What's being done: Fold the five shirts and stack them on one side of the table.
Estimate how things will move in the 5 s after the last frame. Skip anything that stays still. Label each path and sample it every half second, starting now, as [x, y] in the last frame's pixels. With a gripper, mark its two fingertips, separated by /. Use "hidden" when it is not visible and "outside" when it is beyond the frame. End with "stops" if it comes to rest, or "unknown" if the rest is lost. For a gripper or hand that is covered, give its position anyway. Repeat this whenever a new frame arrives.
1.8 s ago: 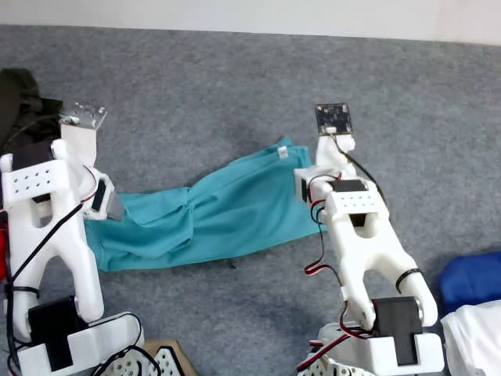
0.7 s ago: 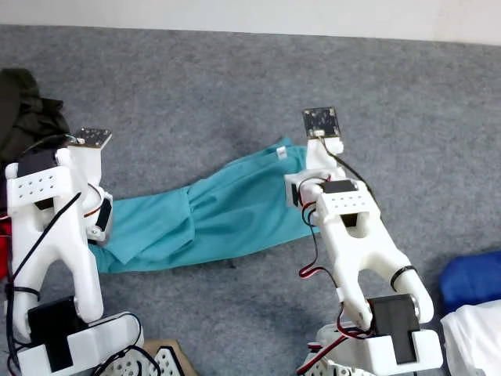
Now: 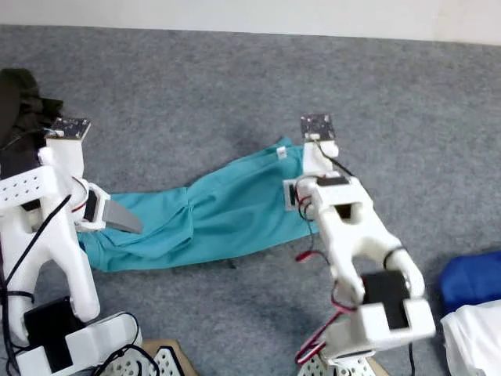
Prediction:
teal shirt: [211, 213] [210, 211] [193, 212] [175, 213] [158, 216] [139, 220] [142, 225] stops
left gripper: [81, 231]/[142, 230] [81, 231]/[143, 230] [67, 228]/[128, 224] [53, 224]/[114, 218] [42, 222]/[102, 213] [37, 221]/[96, 211] [31, 222]/[90, 209] [32, 222]/[90, 209] [57, 221]/[90, 215] [82, 222]/[89, 222] [81, 228]/[88, 227]
right gripper: [297, 194]/[305, 193] [298, 179]/[306, 177] [259, 189]/[267, 186] [221, 198]/[228, 194] [178, 211]/[185, 206] [130, 228]/[136, 222] [108, 249]/[114, 241] [108, 240]/[121, 222] [142, 221]/[156, 204] [175, 216]/[185, 206] [186, 226]/[195, 217]

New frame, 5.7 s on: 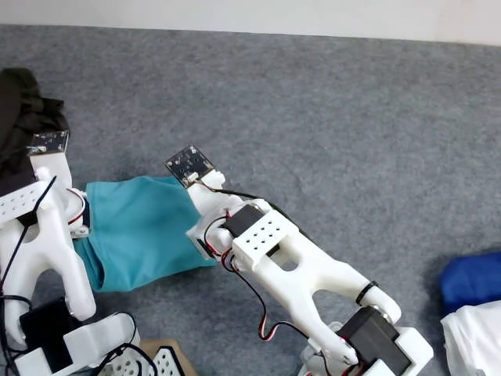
teal shirt: [142, 230] [142, 230] [142, 229] [142, 229] [142, 228] [142, 228] [142, 228] [163, 217] [217, 192] [282, 177] [383, 203]
left gripper: [81, 235]/[86, 234] [78, 229]/[83, 228] [78, 223]/[83, 222] [82, 217]/[88, 216] [84, 204]/[90, 203] [78, 195]/[85, 191] [78, 194]/[85, 190] [83, 200]/[90, 195] [93, 213]/[101, 208] [105, 224]/[112, 219] [116, 228]/[123, 224]
right gripper: [201, 239]/[208, 233] [201, 239]/[208, 233] [201, 239]/[208, 232] [201, 238]/[208, 232] [200, 238]/[207, 232] [190, 235]/[200, 227] [178, 235]/[186, 229] [191, 225]/[199, 220] [245, 198]/[253, 194] [307, 181]/[315, 179] [395, 209]/[403, 210]

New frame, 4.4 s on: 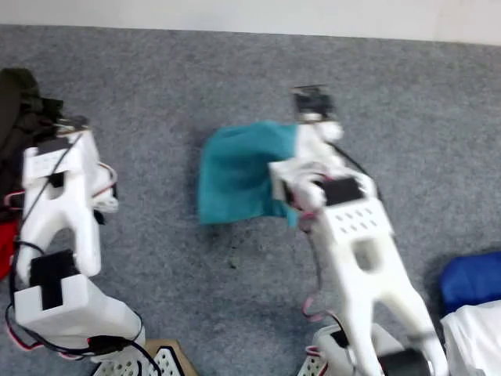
teal shirt: [261, 172] [369, 193] [441, 239] [481, 276] [479, 293] [478, 310] stops
left gripper: [102, 223]/[110, 218] [116, 228]/[123, 223] [116, 230]/[123, 225] [117, 229]/[124, 224] [118, 229]/[125, 224] [118, 229]/[125, 224] [118, 227]/[125, 222] [118, 227]/[125, 222] [118, 227]/[125, 222] [118, 227]/[125, 222] [99, 223]/[106, 218]
right gripper: [288, 176]/[296, 173] [381, 201]/[390, 201] [451, 240]/[458, 245] [492, 285]/[496, 292] [492, 315]/[495, 322] [492, 344]/[494, 352] [493, 330]/[497, 351] [490, 333]/[493, 351] [487, 338]/[489, 351] [476, 294]/[482, 303] [409, 227]/[418, 231]

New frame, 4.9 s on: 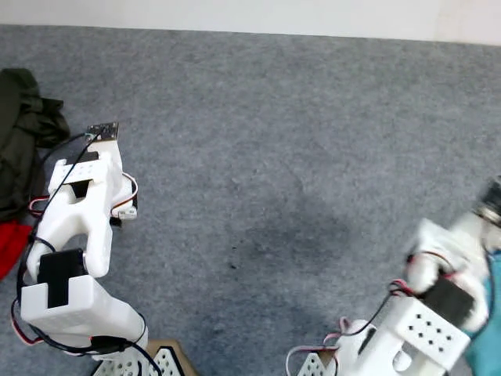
red shirt: [8, 246] [8, 246] [8, 246] [8, 246] [8, 246] [8, 246] [8, 243] [9, 236] [47, 216] [132, 199] [178, 200]
left gripper: [118, 226]/[125, 222] [23, 210]/[30, 204] outside outside outside outside outside outside [117, 161]/[125, 158] [190, 176]/[198, 176] [166, 160]/[217, 151]
right gripper: [423, 233]/[432, 237] [351, 205]/[360, 205] [306, 219]/[315, 218] [306, 219]/[314, 217] [305, 219]/[314, 217] [305, 221]/[313, 220] [304, 226]/[312, 224] [304, 226]/[312, 224] [304, 224]/[312, 222] stops

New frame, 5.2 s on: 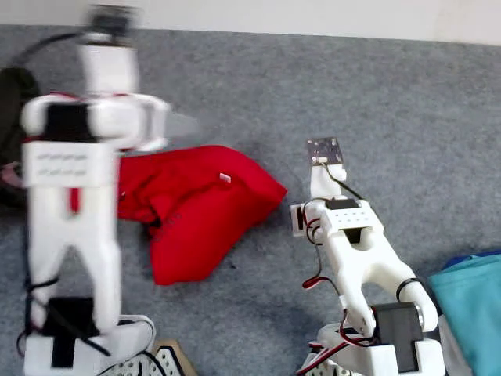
left gripper: [117, 143]/[197, 126] [38, 183]/[99, 162] [62, 219]/[103, 198] [67, 208]/[77, 199] [74, 211]/[81, 206] [80, 216]/[86, 211] [80, 219]/[86, 214] [76, 202]/[82, 197] [76, 189]/[82, 185] [77, 179]/[83, 175] [78, 175]/[84, 171]
right gripper: [304, 221]/[312, 219] [304, 221]/[312, 219] [304, 221]/[312, 219] [304, 221]/[312, 219] [304, 221]/[312, 219] [304, 221]/[312, 219] [304, 221]/[312, 219] [304, 221]/[312, 219] [282, 219]/[294, 215] [256, 216]/[271, 210] [244, 217]/[258, 211]

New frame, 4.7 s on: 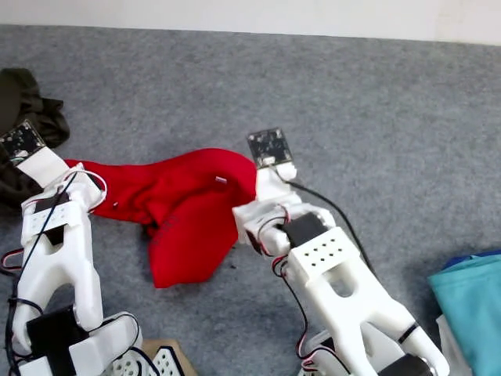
red shirt: [180, 206] [180, 206] [181, 205] [189, 203] [202, 187] [207, 124] [200, 137] [193, 150] [189, 145] [197, 159] [200, 166]
left gripper: [78, 175]/[84, 171] [78, 175]/[84, 171] [78, 175]/[84, 171] [79, 169]/[85, 165] [82, 130]/[90, 125] [67, 52]/[75, 48] [46, 44]/[55, 39] [25, 36]/[35, 30] [32, 68]/[42, 63] [37, 92]/[47, 87] [24, 94]/[34, 88]
right gripper: [245, 215]/[261, 208] [244, 218]/[255, 213] [246, 218]/[254, 214] [269, 199]/[277, 196] [304, 155]/[314, 154] [324, 71]/[339, 67] [326, 77]/[343, 72] [328, 83]/[347, 77] [319, 112]/[337, 107] [322, 128]/[339, 124] [333, 136]/[352, 130]

